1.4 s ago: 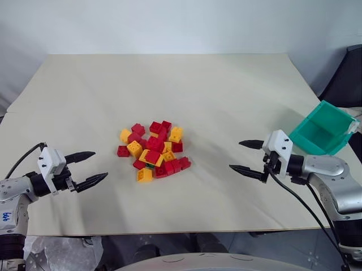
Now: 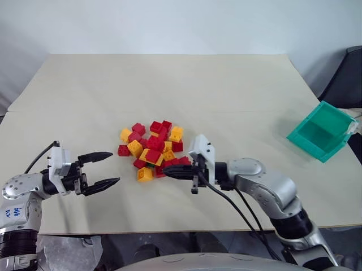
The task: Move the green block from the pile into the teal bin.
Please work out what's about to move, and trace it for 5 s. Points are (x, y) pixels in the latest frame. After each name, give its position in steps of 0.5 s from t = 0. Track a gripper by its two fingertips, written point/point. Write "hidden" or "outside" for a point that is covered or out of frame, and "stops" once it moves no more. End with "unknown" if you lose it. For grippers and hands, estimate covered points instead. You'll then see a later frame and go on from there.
green block: (152, 160) (151, 159) (151, 159) (150, 159) (149, 159) (150, 158) (148, 161) (161, 146) (243, 113) (320, 102) (339, 105)
red block: (155, 145) (154, 128) (155, 108) (152, 99) (151, 99) (151, 99) (151, 99) (155, 98) stops
red block: (152, 157) (155, 139) (156, 121) (154, 113) (153, 113) (153, 113) (153, 113) (157, 113) stops
long yellow block: (151, 158) hidden (160, 135) (160, 135) (160, 135) hidden (160, 135) (163, 136) (165, 136) hidden hidden
left gripper: (113, 154)/(120, 178) (104, 152)/(112, 177) (103, 150)/(112, 175) (105, 149)/(114, 174) (105, 149)/(114, 174) (104, 152)/(113, 177) (105, 153)/(114, 178) (118, 147)/(127, 172) (162, 128)/(172, 153) (196, 113)/(208, 137) (203, 110)/(216, 132)
right gripper: (163, 169)/(163, 172) (145, 149)/(146, 151) (160, 139)/(160, 142) (188, 141)/(186, 162) (165, 145)/(161, 169) (147, 148)/(145, 166) (144, 156)/(145, 167) (163, 141)/(159, 153) (248, 108)/(240, 120) (323, 97)/(313, 107) (343, 99)/(328, 109)

